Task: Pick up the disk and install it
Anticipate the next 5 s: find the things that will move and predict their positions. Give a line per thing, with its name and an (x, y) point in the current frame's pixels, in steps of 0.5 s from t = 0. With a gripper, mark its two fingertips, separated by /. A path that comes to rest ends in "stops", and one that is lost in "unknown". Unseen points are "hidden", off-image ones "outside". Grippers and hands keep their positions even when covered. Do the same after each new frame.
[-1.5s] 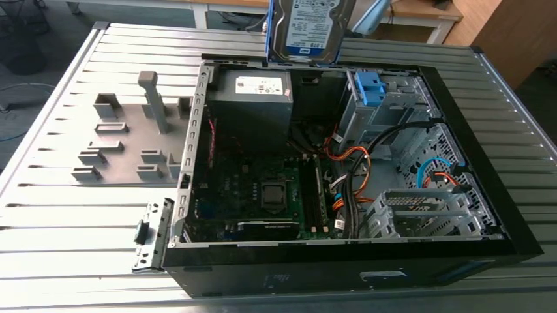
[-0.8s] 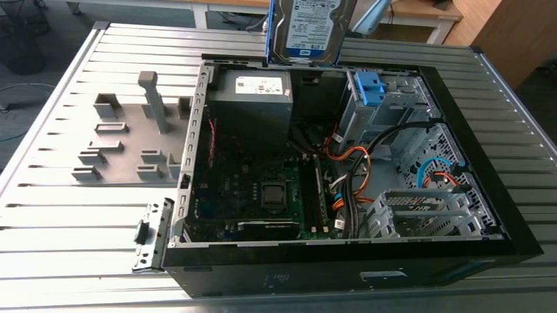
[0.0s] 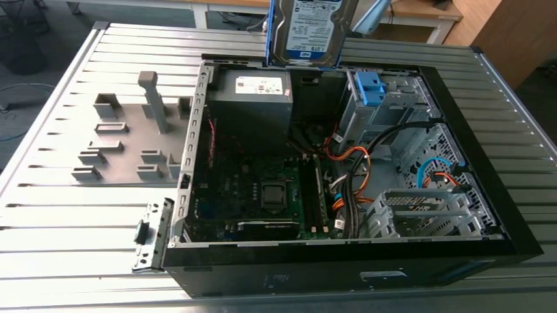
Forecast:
hard disk in blue caddy: (312, 17) (313, 19) (313, 20) (314, 21) (314, 22) (314, 23) (315, 24) stops
gripper: outside outside outside/(304, 0) outside/(304, 1) outside/(305, 2) outside/(305, 4) outside/(305, 5) outside/(305, 6) stops

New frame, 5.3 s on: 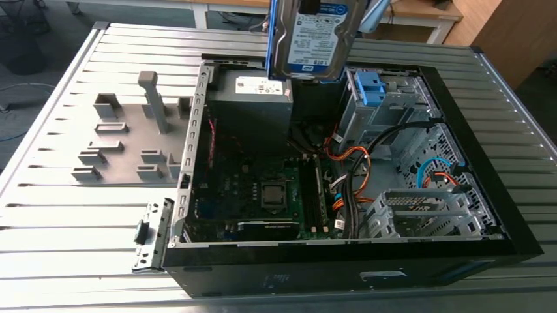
hard disk in blue caddy: (316, 29) (317, 30) (317, 31) (318, 32) (318, 34) (319, 35) (319, 37) (319, 38) (319, 40) stops
gripper: outside/(306, 11) outside/(306, 12) (304, 1)/(307, 14) (305, 2)/(307, 15) (305, 3)/(307, 16) (305, 5)/(308, 18) (305, 6)/(308, 19) (306, 7)/(308, 21) (306, 10)/(309, 23) stops

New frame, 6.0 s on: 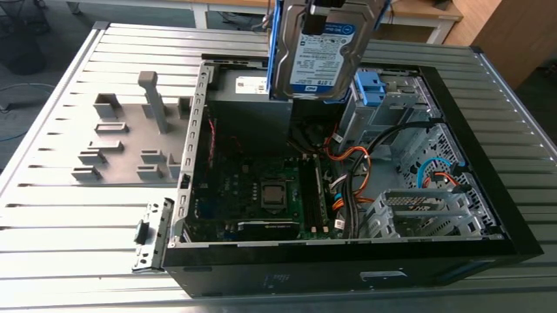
hard disk in blue caddy: (321, 46) (322, 48) (322, 49) (323, 50) (323, 52) (324, 53) (324, 55) (325, 56) stops
gripper: (308, 17)/(310, 31) (308, 18)/(311, 33) (308, 20)/(311, 34) (308, 21)/(311, 36) (309, 23)/(312, 38) (309, 24)/(312, 39) (309, 25)/(312, 41) (310, 27)/(312, 42) (310, 28)/(313, 44) stops

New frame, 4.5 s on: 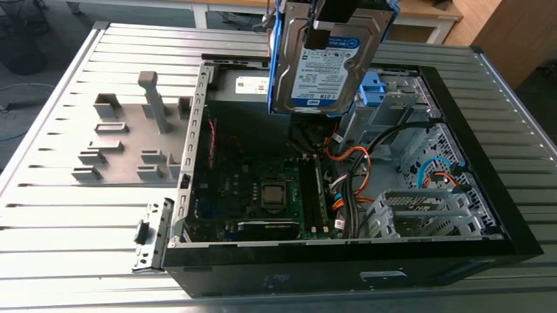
hard disk in blue caddy: (326, 59) (326, 60) (326, 61) (327, 63) (327, 65) (328, 66) (328, 68) (328, 69) (329, 71) (329, 73) (330, 76)
gripper: (310, 30)/(313, 45) (310, 31)/(313, 47) (311, 32)/(314, 48) (311, 33)/(314, 50) (311, 35)/(314, 51) (312, 36)/(315, 53) (312, 38)/(315, 55) (312, 40)/(315, 56) (312, 41)/(316, 58) (313, 43)/(316, 60) (313, 46)/(317, 64)

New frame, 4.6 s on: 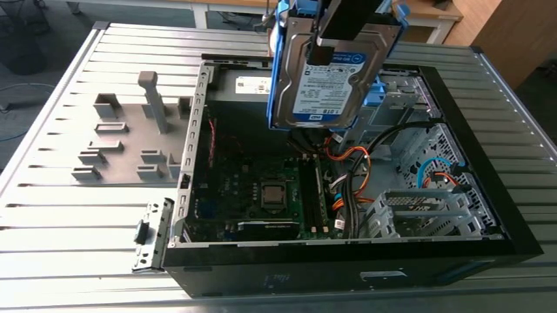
hard disk in blue caddy: (329, 74) (330, 76) (330, 80) (331, 83) (331, 85) (332, 87) (332, 90) (332, 92) (333, 95) (334, 97) (334, 99)
gripper: (313, 44)/(316, 61) (314, 47)/(317, 64) (314, 50)/(318, 68) (315, 53)/(318, 71) (315, 55)/(319, 74) (316, 57)/(319, 76) (316, 60)/(320, 79) (317, 62)/(320, 82) (317, 64)/(321, 84) (317, 66)/(321, 87) (318, 69)/(322, 89)

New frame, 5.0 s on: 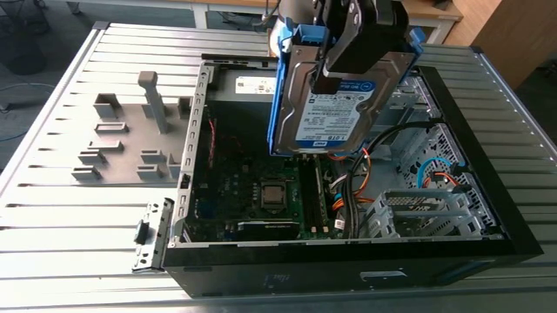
hard disk in blue caddy: (334, 99) (335, 102) (335, 105) (336, 109) (337, 113) (337, 115) (338, 116) (339, 116) (340, 117) (341, 118) (344, 118)
gripper: (318, 69)/(322, 89) (318, 71)/(322, 92) (319, 75)/(323, 96) (319, 78)/(323, 99) (319, 83)/(323, 105) (319, 87)/(323, 109) (319, 87)/(323, 109) (319, 87)/(323, 109) (321, 87)/(325, 109) (324, 87)/(328, 109) (327, 87)/(331, 109)

